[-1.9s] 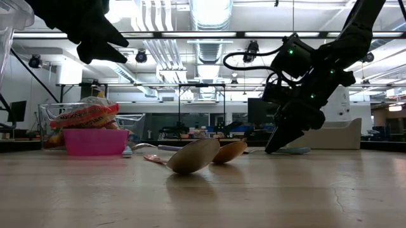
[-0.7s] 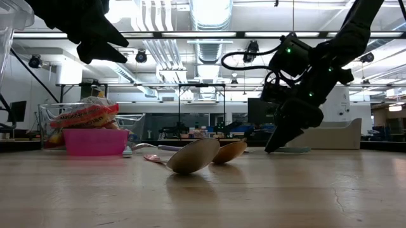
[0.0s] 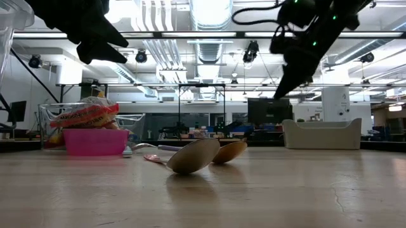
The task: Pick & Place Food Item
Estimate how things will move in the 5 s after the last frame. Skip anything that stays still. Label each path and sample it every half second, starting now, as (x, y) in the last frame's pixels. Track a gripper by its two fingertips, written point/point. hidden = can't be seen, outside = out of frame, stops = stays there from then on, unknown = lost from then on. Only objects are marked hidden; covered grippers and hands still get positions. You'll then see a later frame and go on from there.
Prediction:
teal-handled utensil: (294, 96) (322, 92) (328, 111) (324, 127) hidden hidden hidden hidden hidden hidden hidden
robot's right gripper: (274, 101)/(274, 101) (307, 96)/(307, 96) (317, 116)/(318, 116) (314, 134)/(314, 133) (314, 137)/(315, 136) (310, 131)/(314, 129) (293, 85)/(299, 89) (284, 74)/(287, 80) (268, 87)/(274, 94) (238, 110)/(248, 117) (206, 127)/(218, 130)

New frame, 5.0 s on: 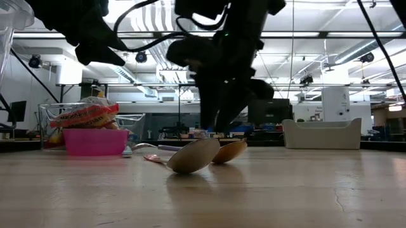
gold metal spoon: (221, 153) (223, 153) (225, 153) (232, 153) (236, 153) (240, 141) (252, 110) (282, 75) (319, 79) (329, 100) (331, 121)
robot's right gripper: (206, 127)/(218, 130) (202, 148)/(214, 149) (212, 159)/(224, 159) (224, 161)/(235, 160) (229, 161)/(230, 161) (228, 158)/(230, 158) (241, 114)/(242, 114) (279, 74)/(280, 74) (319, 79)/(320, 79) (324, 101)/(325, 101) (331, 124)/(331, 123)

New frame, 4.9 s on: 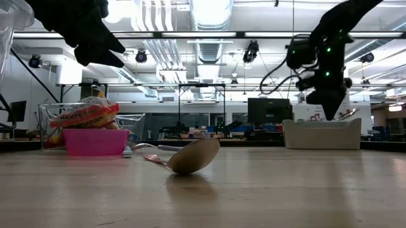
gold metal spoon: (331, 119) (331, 131) (331, 129) hidden hidden hidden hidden hidden hidden hidden hidden
robot's right gripper: (330, 119)/(330, 119) (331, 137)/(331, 136) (326, 129)/(326, 128) (327, 134)/(327, 133) (326, 135)/(328, 131) (304, 102)/(309, 100) (272, 73)/(275, 78) (244, 54)/(245, 61) (208, 77)/(210, 83) (161, 103)/(166, 105) (145, 135)/(151, 136)

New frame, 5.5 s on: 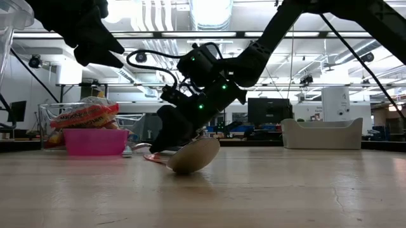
purple-handled utensil: (160, 148) (160, 148) (160, 148) (172, 132) (186, 112) (227, 97) (286, 84) (313, 91) (324, 101) (326, 114) hidden
robot's right gripper: (151, 152)/(157, 151) (155, 153)/(157, 153) (156, 154)/(157, 153) (156, 153)/(157, 153) (172, 125)/(173, 126) (213, 90)/(214, 90) (274, 88)/(274, 88) (306, 91)/(307, 90) (315, 111)/(316, 111) (311, 123)/(312, 123) (315, 134)/(316, 133)

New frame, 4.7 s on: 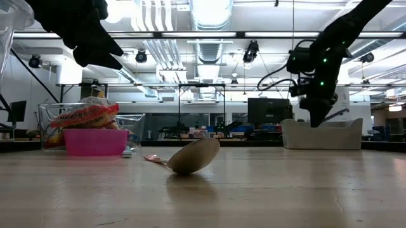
robot's right gripper: (313, 129)/(314, 129) (315, 134)/(316, 132) (313, 134)/(315, 131) (303, 119)/(310, 117) (282, 78)/(289, 82) (278, 53)/(275, 66) (270, 43)/(251, 58) (245, 73)/(224, 78) (257, 52)/(223, 59) (242, 22)/(210, 31) (231, 38)/(197, 40)

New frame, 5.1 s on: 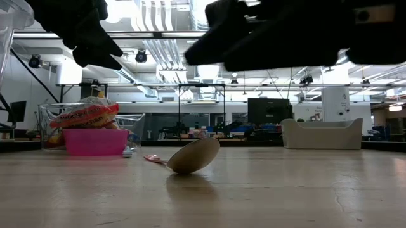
copper metal spoon: (187, 156) (187, 156) (184, 156) (184, 156) (184, 156) (182, 153) (179, 138) (178, 96) (200, 44) (239, 30) (275, 53)
robot's right gripper: (224, 60)/(190, 57) (186, 138)/(155, 111) (195, 161)/(174, 131) (203, 170)/(181, 139) (197, 178)/(176, 145) (191, 170)/(185, 161) (187, 163)/(186, 161) (177, 105)/(177, 104) (197, 37)/(197, 37) (240, 15)/(240, 15) (275, 47)/(275, 47)

